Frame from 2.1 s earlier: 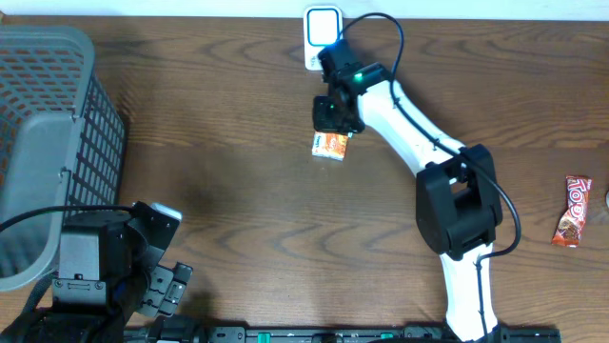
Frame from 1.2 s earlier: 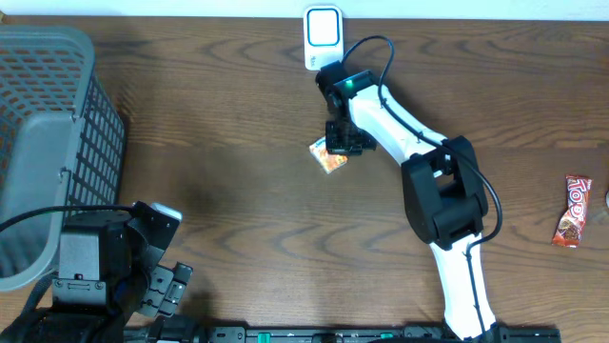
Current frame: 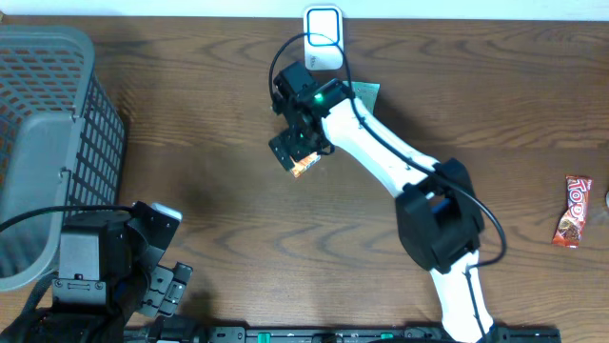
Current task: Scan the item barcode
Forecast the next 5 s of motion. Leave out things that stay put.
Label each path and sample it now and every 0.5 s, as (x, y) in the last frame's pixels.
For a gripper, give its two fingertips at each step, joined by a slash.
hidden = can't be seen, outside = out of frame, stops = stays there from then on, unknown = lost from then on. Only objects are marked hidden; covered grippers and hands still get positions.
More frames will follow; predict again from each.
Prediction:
small orange packet: (301, 159) hidden hidden hidden (309, 164) hidden hidden hidden hidden (321, 15) (321, 17)
robot's right gripper: (283, 160)/(318, 138) (287, 164)/(319, 140) (285, 172)/(315, 145) (289, 168)/(311, 150) (299, 171)/(319, 159) (303, 185)/(324, 175) (294, 133)/(314, 125) (303, 44)/(323, 38) (303, 5)/outside (312, 14)/(332, 8) (313, 22)/(332, 17)

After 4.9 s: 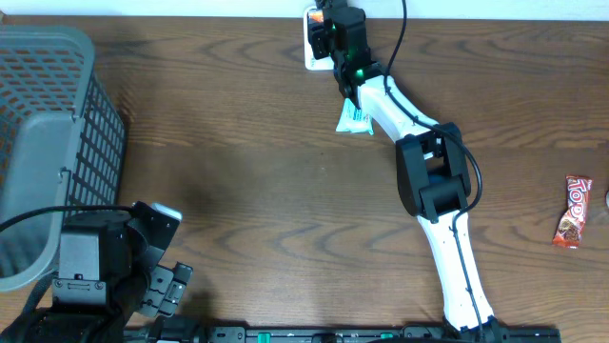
small orange packet: (321, 17) hidden (449, 82) (555, 142) (546, 168) stops
light teal wipes pack: (358, 107) (358, 107) (358, 107) (358, 107) (358, 107) (358, 107) (358, 107) (358, 107) (364, 112) (339, 148) (313, 174)
robot's right gripper: (313, 19)/(332, 14) (323, 31)/(345, 25) (456, 75)/(482, 71) (555, 141)/(578, 151) (544, 111)/(585, 138) (390, 87)/(437, 85) (333, 107)/(375, 102) (340, 102)/(380, 107) (361, 105)/(377, 108) (331, 142)/(347, 146) (322, 153)/(343, 158)

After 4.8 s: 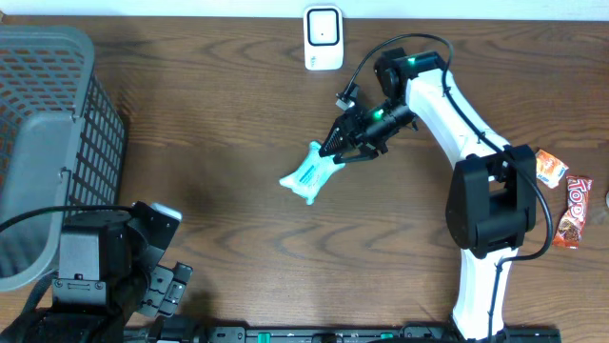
light teal wipes pack: (313, 172) (313, 176) hidden hidden (317, 166) (321, 163) (333, 153) (335, 149) (338, 142) (346, 136) (361, 130)
robot's right gripper: (321, 154)/(333, 160) (309, 169)/(346, 158) (289, 186)/(321, 157) (296, 193)/(323, 168) (319, 183)/(319, 183) (317, 177)/(317, 177) (342, 156)/(342, 156) (338, 156)/(338, 156) (336, 151)/(336, 151) (355, 148)/(355, 148) (371, 146)/(371, 145)

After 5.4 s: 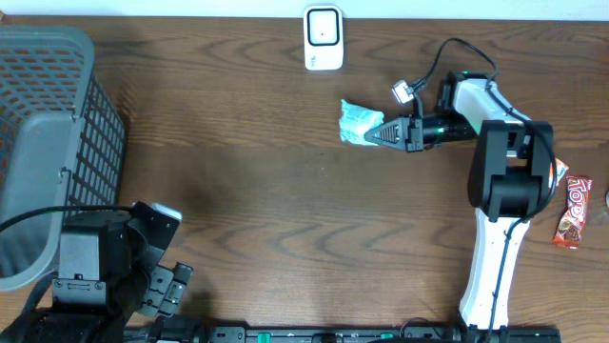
light teal wipes pack: (362, 124) (323, 137) (290, 145) (283, 132) (298, 120) (324, 76) (319, 45) (318, 62) (334, 82) (408, 109) (482, 137)
robot's right gripper: (366, 136)/(366, 136) (320, 153)/(320, 153) (298, 158)/(298, 158) (293, 149)/(293, 148) (309, 127)/(309, 127) (325, 73)/(325, 73) (334, 41)/(334, 41) (334, 61)/(334, 61) (333, 89)/(333, 89) (391, 94)/(392, 93) (477, 127)/(477, 127)

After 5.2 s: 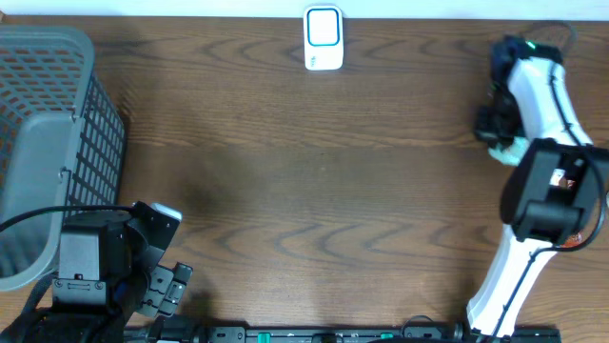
light teal wipes pack: (511, 148) (541, 169) (572, 191) (576, 193) stops
red candy bar: (573, 212) hidden hidden (599, 251) stops
robot's right gripper: (504, 153)/(504, 153) (534, 184)/(547, 191) (513, 139)/(553, 165) (502, 64)/(560, 82) (525, 112)/(596, 127) (574, 213)/outside (564, 229)/outside (522, 193)/(593, 199) (494, 184)/(557, 187) (461, 182)/(515, 184) (448, 191)/(497, 196)

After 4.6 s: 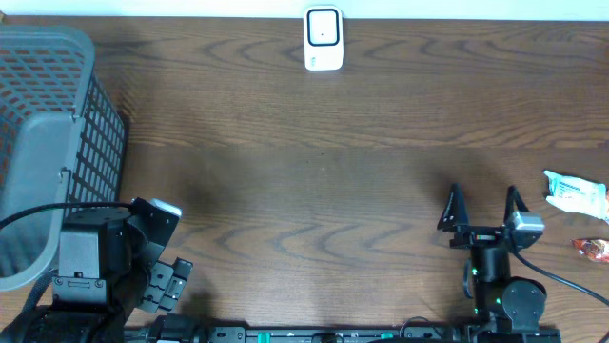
robot's left gripper: (115, 237)/(174, 261) (115, 237)/(174, 261) (115, 237)/(174, 261) (115, 237)/(174, 261) (119, 210)/(180, 234) (144, 168)/(206, 184) (157, 184)/(212, 188) (157, 195)/(208, 194) stops
robot's right gripper: (456, 184)/(508, 186) (449, 191)/(497, 196) stops

